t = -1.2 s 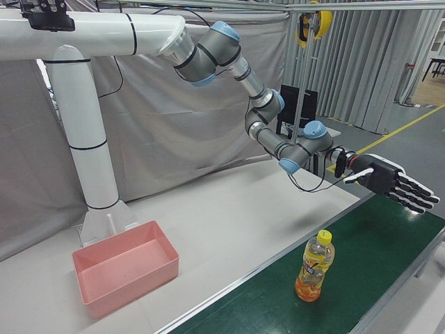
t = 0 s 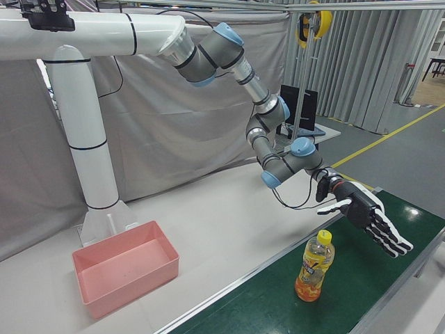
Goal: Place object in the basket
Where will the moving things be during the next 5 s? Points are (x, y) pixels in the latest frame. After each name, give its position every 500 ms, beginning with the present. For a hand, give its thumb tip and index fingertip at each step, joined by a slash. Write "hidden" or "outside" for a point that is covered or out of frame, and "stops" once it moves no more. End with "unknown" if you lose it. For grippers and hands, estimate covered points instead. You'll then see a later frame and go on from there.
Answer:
yellow-capped iced tea bottle: (315, 267) (315, 267) (315, 267) (314, 268) (314, 268) (311, 267) (283, 262) (231, 253) (179, 245) (141, 239) (117, 237)
five-fingered robot hand: (318, 212)/(412, 248) (310, 220)/(405, 257) (301, 227)/(396, 268) (290, 234)/(385, 282) (278, 241)/(374, 296) (284, 254)/(338, 283) (269, 258)/(279, 261) (218, 249)/(222, 256) (166, 240)/(166, 250) (127, 235)/(126, 247) (102, 235)/(100, 246)

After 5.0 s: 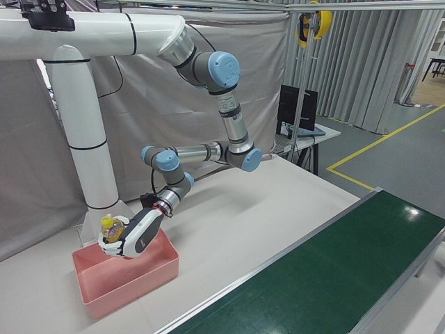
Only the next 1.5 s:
yellow-capped iced tea bottle: (117, 237) (125, 239) (133, 242) (141, 245)
five-fingered robot hand: (102, 235)/(100, 246) (111, 228)/(108, 248) (120, 222)/(115, 251) (129, 216)/(123, 254)

